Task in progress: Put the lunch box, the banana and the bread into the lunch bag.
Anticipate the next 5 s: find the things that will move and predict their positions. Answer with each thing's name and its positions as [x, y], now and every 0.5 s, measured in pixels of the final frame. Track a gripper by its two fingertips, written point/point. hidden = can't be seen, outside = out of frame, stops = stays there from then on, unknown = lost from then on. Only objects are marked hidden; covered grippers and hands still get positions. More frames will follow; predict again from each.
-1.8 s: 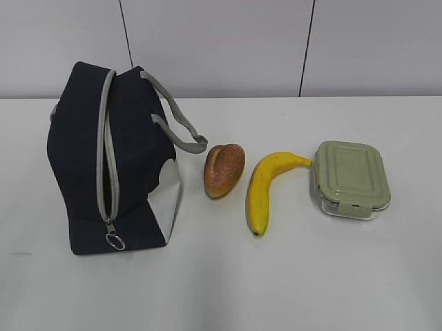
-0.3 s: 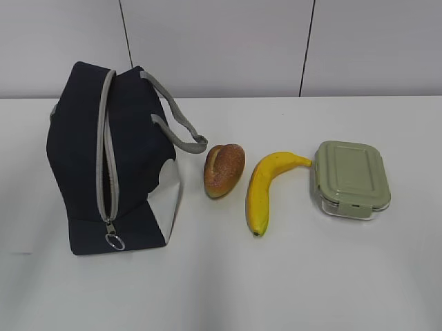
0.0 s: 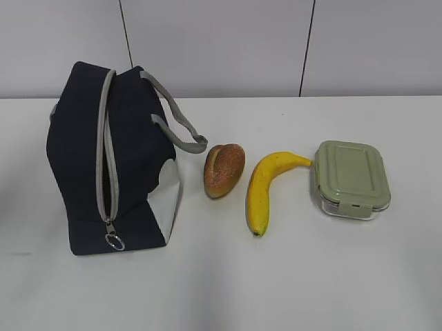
navy lunch bag: [115, 161] [115, 161] [115, 161] [115, 161] [119, 158] [127, 153] [133, 150] [138, 147] [144, 144] stops
robot's left gripper: outside [31, 71]/[61, 48] [66, 101]/[90, 84] [88, 104]/[101, 93] [94, 100]/[94, 100] [107, 86]/[107, 86] [126, 86]/[126, 86] [130, 80]/[130, 80] [132, 77]/[132, 77] stops
robot's right gripper: outside outside outside outside outside outside outside outside [416, 255]/outside [392, 178]/[419, 187] [385, 159]/[407, 173]

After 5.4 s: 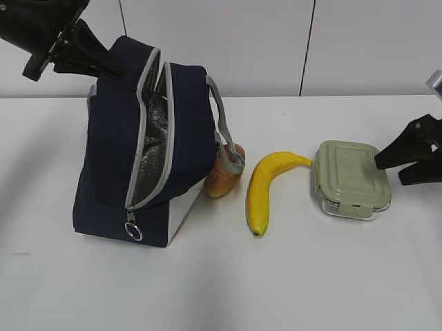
green-lidded lunch box: [352, 180] [352, 180] [348, 179] [344, 177] [347, 169] [353, 144] [330, 97] [248, 52] [198, 81] [178, 107] [152, 139]
robot's right gripper: [370, 166]/[390, 179] [356, 175]/[373, 189] [352, 178]/[366, 190] [350, 172]/[360, 182] [352, 163]/[363, 173] [356, 141]/[367, 153] [339, 88]/[351, 103] [255, 15]/[270, 39] [193, 66]/[216, 83] [188, 93]/[212, 102] [132, 124]/[159, 129]

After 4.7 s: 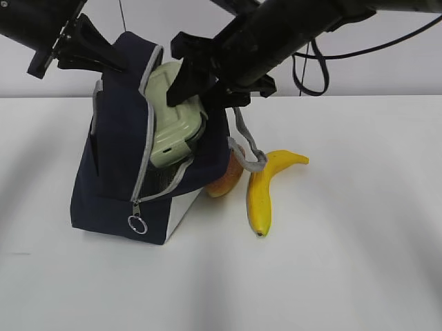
navy lunch bag: [147, 145] [129, 146] [134, 148] [133, 148] [125, 148] [121, 148] stops
green-lidded lunch box: [171, 114] [137, 158] [140, 170] [142, 174] [137, 174] [132, 175] stops
yellow banana: [266, 185] [266, 185] [266, 185] [266, 185] [266, 185] [266, 185] [266, 185] [266, 185] [266, 185] [260, 174] [239, 134]
robot's left gripper: [136, 71]/[136, 71] [136, 70]/[136, 70] [136, 71]/[136, 71] [134, 70]/[134, 70] [114, 73]/[114, 73] [99, 78]/[99, 78] [92, 80]/[92, 80] stops
robot's right gripper: [160, 107]/[186, 114] [117, 138]/[145, 142] [104, 143]/[139, 144] [176, 95]/[209, 90] [262, 71]/[296, 67] [271, 146]/[306, 148] [254, 151]/[286, 161] [241, 174]/[271, 183] [239, 179]/[264, 187] [242, 182]/[259, 188] [247, 175]/[264, 177]

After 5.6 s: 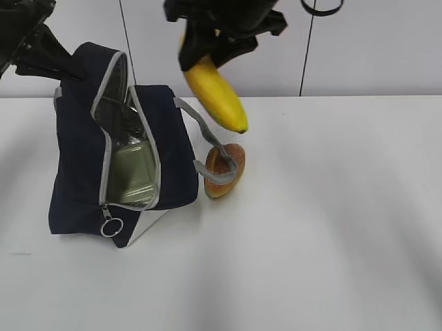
yellow banana: [211, 83] [129, 138] [121, 136] [114, 135] stops
brown bread roll: [224, 170] [224, 170] [224, 170] [224, 170] [224, 170] [224, 170] [222, 170] [217, 168] [226, 161] [231, 122] [213, 77]
robot's right gripper: [179, 72]/[199, 72] [88, 129]/[111, 128] [60, 132]/[99, 130] [107, 90]/[145, 81] [228, 67]/[263, 67] [227, 125]/[260, 131] [211, 154]/[241, 166] [200, 153]/[222, 166] [203, 154]/[222, 164] [247, 107]/[267, 113] [192, 57]/[216, 64]

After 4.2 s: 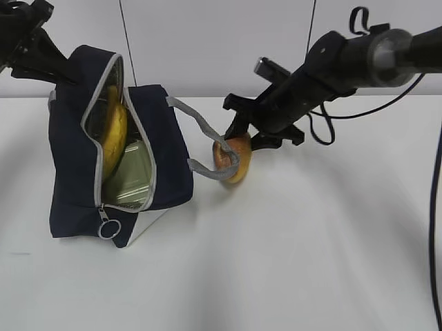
navy lunch bag: [115, 149] [115, 149] [115, 149] [115, 149] [115, 149] [115, 149] [115, 149] [115, 149] [115, 146] [142, 133] [210, 118]
green-lidded lunch box: [124, 176] [124, 176] [124, 176] [124, 176] [124, 176] [124, 176] [124, 176] [124, 176] [122, 175] [145, 166] [215, 151]
yellow banana: [113, 136] [113, 136] [113, 136] [112, 136] [110, 137] [109, 136] [108, 135] [108, 135] [108, 135] [131, 130] [194, 119]
brown bread roll: [232, 157] [230, 98] [174, 90] [123, 127] [125, 156] [128, 163] [128, 163] [128, 163] [127, 159] [123, 152] hidden
robot's left gripper: [88, 84]/[88, 84] [88, 84]/[88, 84] [88, 84]/[88, 84] [89, 83]/[89, 83] [89, 83]/[89, 83] [89, 83]/[89, 83] [89, 83]/[89, 83] [89, 83]/[89, 83] [89, 83]/[89, 83] [113, 72]/[113, 72] [183, 56]/[183, 56]
robot's right gripper: [220, 143]/[238, 151] [240, 80]/[260, 86] [146, 79]/[174, 84] [83, 112]/[118, 113] [83, 127]/[127, 121] [141, 70]/[177, 67] [181, 117]/[212, 111] [154, 146]/[180, 146] [156, 139]/[158, 139] [163, 98]/[163, 98] [239, 63]/[239, 64]

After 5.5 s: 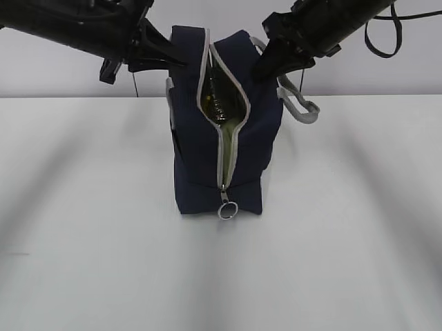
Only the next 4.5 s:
navy lunch bag: [223, 122] [224, 127] [230, 130] stops
green-lidded lunch box: [224, 150] [225, 154] [230, 154] stops
robot's left gripper: [197, 64]/[197, 64] [198, 72]/[199, 70] [177, 87]/[194, 56] [107, 71]/[135, 48] [64, 37]/[96, 18] [49, 94]/[82, 82] stops
robot's right gripper: [245, 81]/[245, 81] [239, 91]/[242, 91] [250, 76]/[274, 75] [279, 22]/[308, 22] [317, 72]/[347, 70] [320, 124]/[351, 119] [287, 130]/[320, 112] [267, 229]/[298, 200] [234, 239]/[261, 215] [223, 222]/[243, 203]

